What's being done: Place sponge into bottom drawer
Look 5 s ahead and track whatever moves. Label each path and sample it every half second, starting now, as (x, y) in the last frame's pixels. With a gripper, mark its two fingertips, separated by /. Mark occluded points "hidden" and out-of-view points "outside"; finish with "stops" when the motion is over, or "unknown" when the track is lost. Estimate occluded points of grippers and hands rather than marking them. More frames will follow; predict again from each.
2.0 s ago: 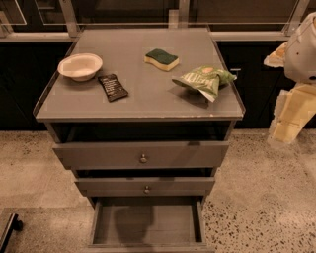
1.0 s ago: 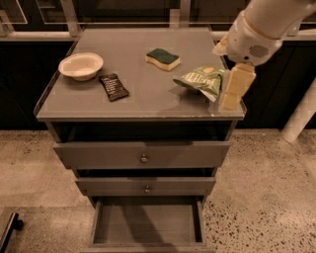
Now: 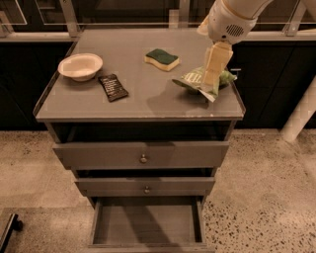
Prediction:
green and yellow sponge: (161, 59) (161, 59) (162, 63) (163, 67) (163, 67) (163, 67) (163, 67) (163, 67) (163, 69) (163, 72) (163, 74)
robot gripper with yellow fingers: (206, 89)/(199, 32) (203, 84)/(202, 31) (202, 78)/(203, 28) (197, 77)/(198, 28) (181, 73)/(182, 27) (167, 74)/(168, 31) (162, 80)/(162, 40) (164, 87)/(165, 49) (164, 90)/(164, 55) (163, 89)/(163, 60) (162, 88)/(162, 64)

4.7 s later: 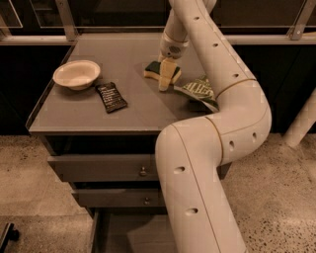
green and yellow sponge: (162, 73) (163, 75) (159, 71) (167, 66) (178, 60) (189, 55) (192, 59) (191, 67) (190, 75) (195, 93) (200, 112)
robot gripper with yellow fingers: (162, 89)/(162, 61) (162, 87)/(162, 66) (159, 82)/(157, 61) (169, 77)/(164, 54) (180, 73)/(173, 47) (190, 70)/(184, 41) (193, 75)/(188, 44) (190, 83)/(187, 51) (188, 91)/(187, 59) (191, 108)/(193, 77) (194, 124)/(199, 96)

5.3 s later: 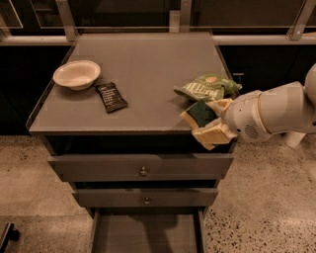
green and yellow sponge: (204, 124) (203, 152) (202, 180) (200, 200) (196, 206) (180, 220) (173, 227) (171, 229) (170, 231) stops
robot gripper with yellow fingers: (196, 135)/(203, 108) (195, 162)/(203, 136) (194, 190)/(202, 164) (192, 210)/(200, 184) (188, 214)/(197, 190) (172, 228)/(181, 206) (165, 234)/(175, 214) (164, 236)/(174, 218) (164, 237)/(173, 221) (163, 237)/(173, 222) (163, 235)/(172, 223)

